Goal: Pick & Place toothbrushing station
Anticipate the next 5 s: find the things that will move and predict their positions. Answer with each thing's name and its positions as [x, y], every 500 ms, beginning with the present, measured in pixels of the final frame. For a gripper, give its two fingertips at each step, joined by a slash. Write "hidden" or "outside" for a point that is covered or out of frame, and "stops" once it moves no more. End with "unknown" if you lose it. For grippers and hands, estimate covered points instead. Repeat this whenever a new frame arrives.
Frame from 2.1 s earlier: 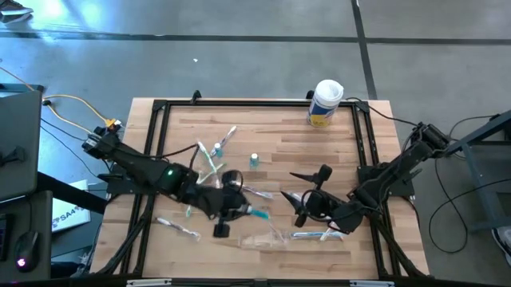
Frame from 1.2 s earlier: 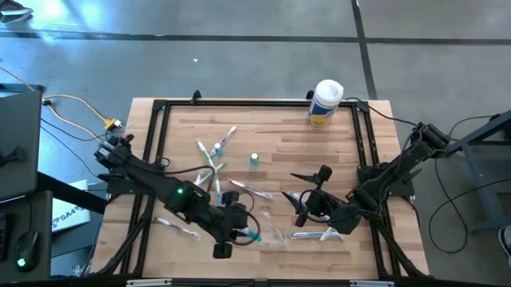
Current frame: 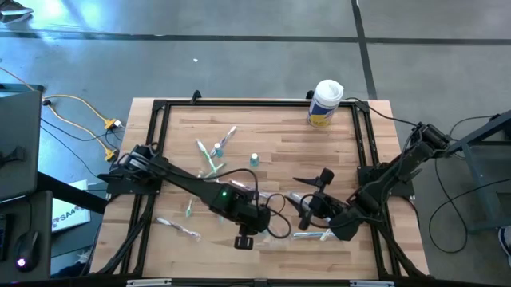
robot's left gripper: [258, 222]/[257, 228] [257, 221]/[256, 227] [257, 219]/[256, 227] [257, 218]/[256, 227] [233, 205]/[232, 215] [226, 196]/[224, 206] [213, 188]/[212, 198] [209, 190]/[207, 199] [214, 190]/[212, 199] [212, 188]/[210, 197] [219, 186]/[218, 194]
robot's right gripper: [285, 195]/[293, 179] [285, 197]/[293, 180] [285, 198]/[292, 181] [285, 199]/[292, 182] [304, 209]/[309, 191] [312, 206]/[316, 190] [310, 203]/[316, 188] [310, 204]/[315, 189] [310, 201]/[317, 188] [305, 202]/[311, 190] [301, 203]/[306, 192]

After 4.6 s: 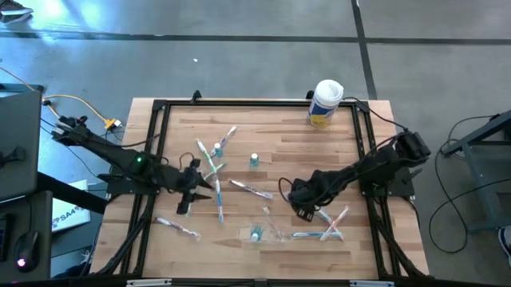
blue and white toothbrush: [310, 206] [310, 206] [310, 206] [311, 205] [302, 206] [287, 208] [261, 206] [244, 208] stops
robot's left gripper: [215, 189]/[213, 197] [220, 187]/[218, 195] [224, 189]/[222, 197] [225, 193]/[223, 201] [228, 193]/[226, 201] [227, 201]/[223, 209] [225, 201]/[219, 208] [227, 198]/[221, 205] [240, 195]/[235, 203] [252, 196]/[247, 206] [253, 198]/[246, 209]
robot's right gripper: [304, 204]/[309, 193] [301, 203]/[306, 193] [303, 206]/[307, 196] [305, 199]/[305, 198] [304, 194]/[304, 193] [282, 211]/[281, 210] [253, 209]/[253, 209] [238, 217]/[237, 217] stops

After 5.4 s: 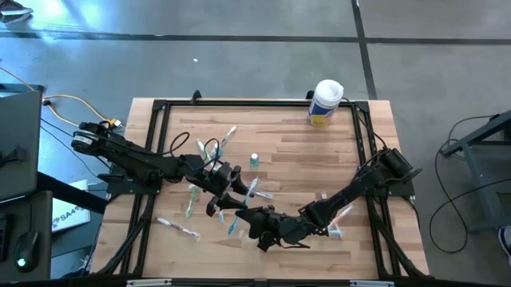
blue and white toothbrush: [243, 206] [244, 206] [244, 207] [241, 205] [238, 203] [236, 201] [229, 208] [232, 215] [239, 208] [236, 214] [240, 219]
robot's left gripper: [254, 197]/[248, 208] [254, 195]/[249, 206] [257, 200]/[253, 209] [255, 206]/[254, 207] [255, 207]/[254, 207] [245, 204]/[245, 204] [238, 212]/[237, 212] [246, 222]/[246, 223] [254, 198]/[254, 199] [245, 215]/[245, 215] [251, 220]/[251, 221]
robot's right gripper: [238, 212]/[237, 212] [238, 213]/[237, 214] [237, 214]/[237, 214] [240, 213]/[239, 213] [246, 219]/[244, 218] [264, 222]/[265, 217] [302, 188]/[307, 179] [313, 180]/[318, 173] [320, 156]/[327, 150] [322, 145]/[329, 140] [324, 132]/[332, 128]

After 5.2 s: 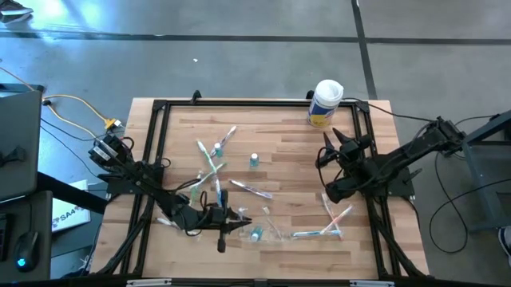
robot's left gripper: [252, 222]/[252, 223] [251, 223]/[251, 224] [253, 222]/[253, 222] [250, 215]/[250, 216] [254, 216]/[255, 217] [256, 219]/[257, 220] [256, 219]/[257, 220] [255, 216]/[257, 223] [256, 214]/[259, 225] [253, 210]/[257, 221] [247, 206]/[252, 217]
robot's right gripper: [324, 132]/[332, 128] [322, 133]/[330, 129] [323, 130]/[332, 126] [323, 139]/[331, 134] [326, 161]/[331, 153] [327, 166]/[332, 158] [327, 169]/[331, 161] stops

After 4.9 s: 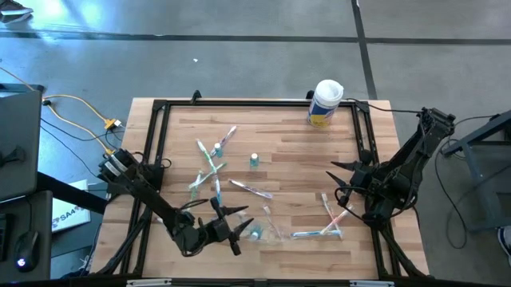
robot's left gripper: [249, 207]/[254, 219] [231, 206]/[238, 217] [203, 236]/[208, 250] [205, 234]/[211, 248] [219, 212]/[227, 225] [258, 212]/[262, 227] [228, 212]/[230, 225] [203, 222]/[206, 234] [190, 227]/[192, 238] [186, 223]/[187, 233] [185, 226]/[185, 237]

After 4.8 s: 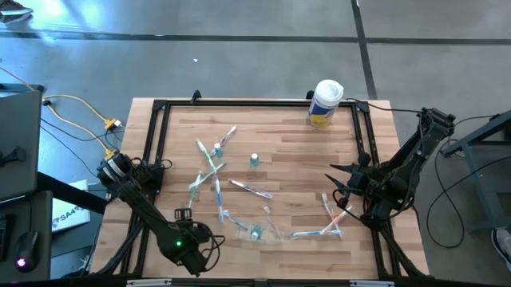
purple and white toothbrush: hidden hidden hidden hidden hidden hidden hidden [225, 253] [255, 242] [266, 236] [266, 230]
robot's left gripper: [188, 227]/[188, 237] [186, 228]/[186, 239] [189, 228]/[190, 238] [190, 227]/[191, 237] [190, 230]/[190, 234] [196, 233]/[196, 233] [201, 237]/[201, 237] [236, 264]/[236, 264] [278, 244]/[278, 244] [282, 236]/[282, 236] [282, 227]/[282, 227]

